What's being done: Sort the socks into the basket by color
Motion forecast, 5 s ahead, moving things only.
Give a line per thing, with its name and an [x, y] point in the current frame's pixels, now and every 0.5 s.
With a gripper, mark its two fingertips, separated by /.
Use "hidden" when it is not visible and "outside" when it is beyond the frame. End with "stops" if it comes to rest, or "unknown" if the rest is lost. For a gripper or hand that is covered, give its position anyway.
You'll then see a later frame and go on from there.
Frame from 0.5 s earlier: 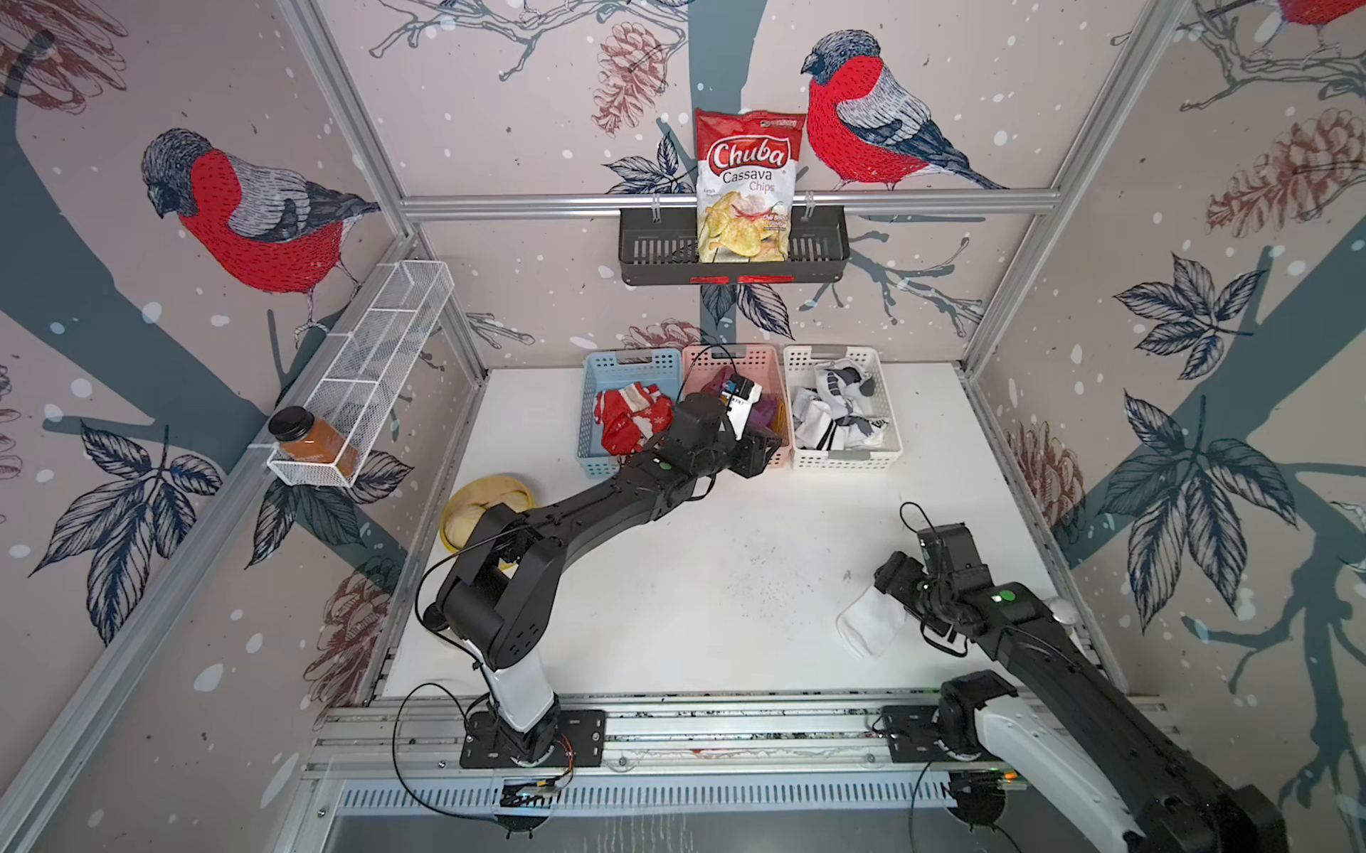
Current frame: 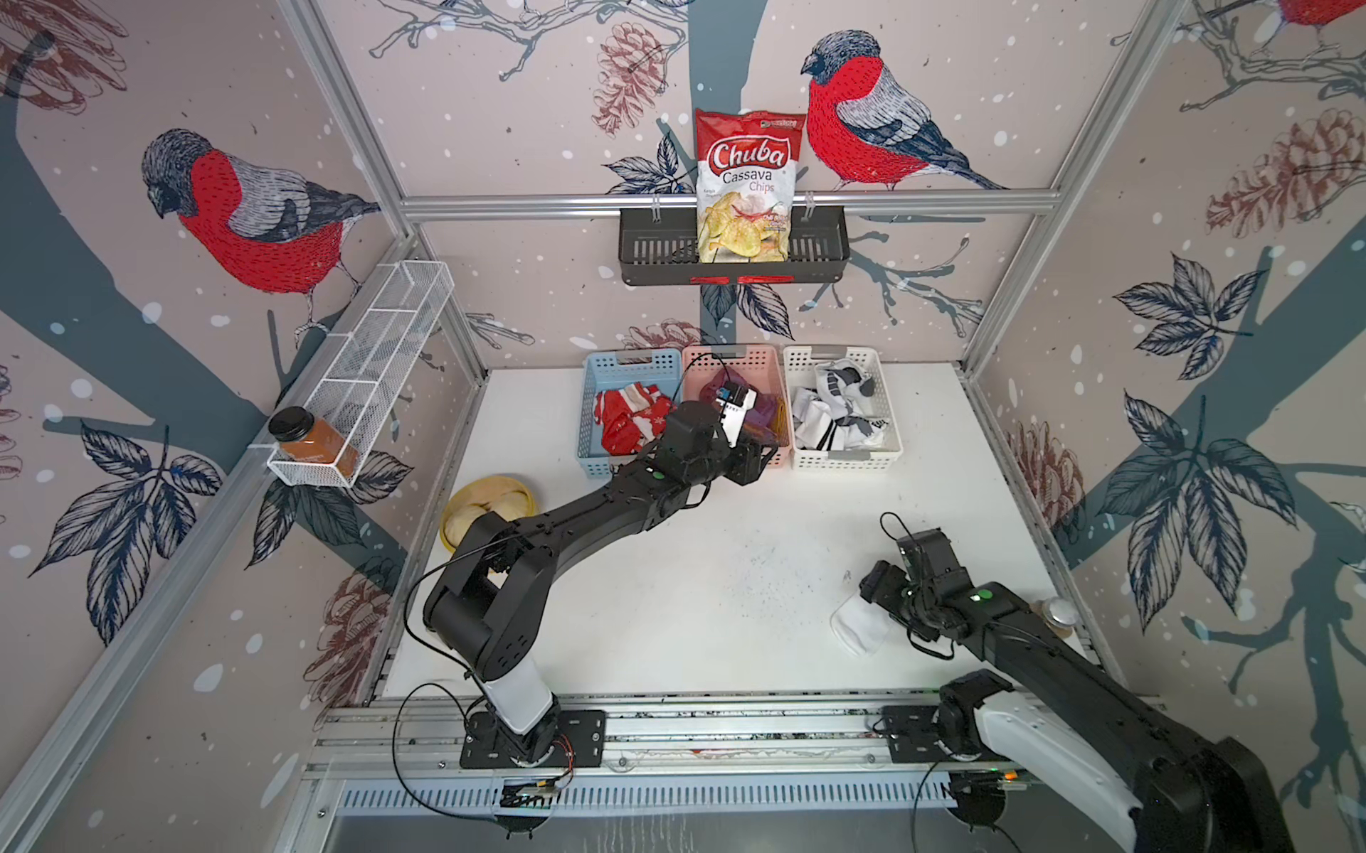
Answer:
white sock: [864, 618] [846, 605] [827, 591] [809, 578] [809, 578] [812, 576] [808, 566] [809, 516] [821, 432] [822, 405] [824, 413]
left gripper: [773, 450]/[758, 439] [768, 451]/[751, 441] [763, 451]/[744, 442] [758, 452]/[736, 444] [754, 452]/[734, 445] [750, 452]/[731, 446] [746, 452]/[726, 447] [741, 456]/[720, 452] [735, 456]/[713, 452] stops
right gripper: [862, 591]/[877, 603] [844, 579]/[860, 589] [827, 568]/[843, 575] [809, 557]/[826, 561] [808, 557]/[825, 561] [811, 558]/[824, 561] [812, 550]/[820, 552] [817, 505]/[824, 509] [829, 421]/[836, 426] [830, 378]/[837, 382] [819, 398]/[830, 404]

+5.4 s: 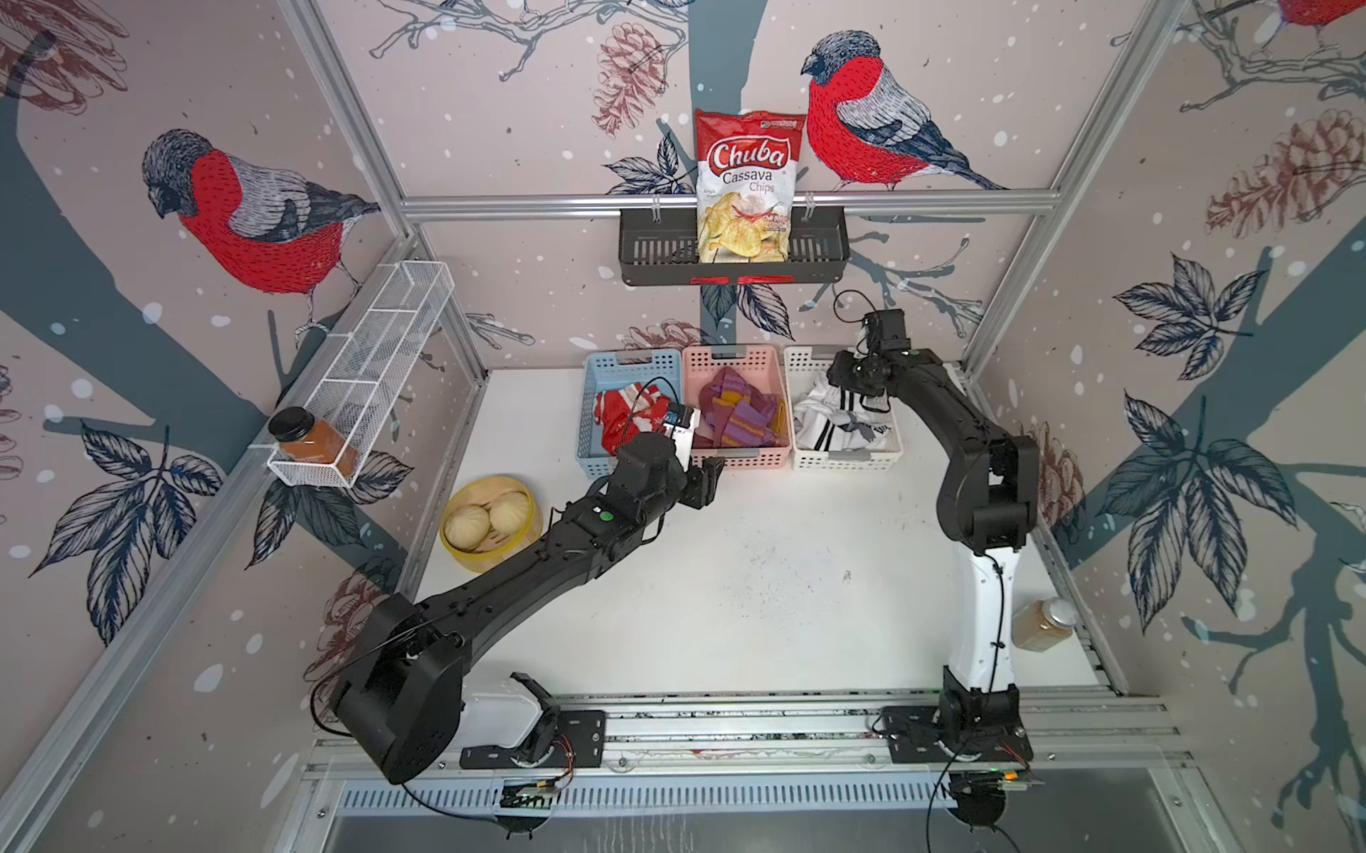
left gripper: [724, 461]/[704, 456] [724, 461]/[702, 456] [720, 461]/[701, 456] [718, 458]/[697, 455] [714, 454]/[694, 451] [712, 448]/[692, 445] [694, 424]/[675, 422] [610, 444]/[540, 444] [563, 465]/[502, 473] stops
right gripper: [830, 380]/[843, 386] [805, 422]/[820, 431] [814, 422]/[829, 431] [817, 414]/[830, 432] [823, 417]/[831, 446] [835, 417]/[839, 451] [888, 403]/[881, 444] [913, 420]/[899, 454] [907, 458]/[894, 493] [906, 462]/[895, 499] [906, 466]/[896, 505]

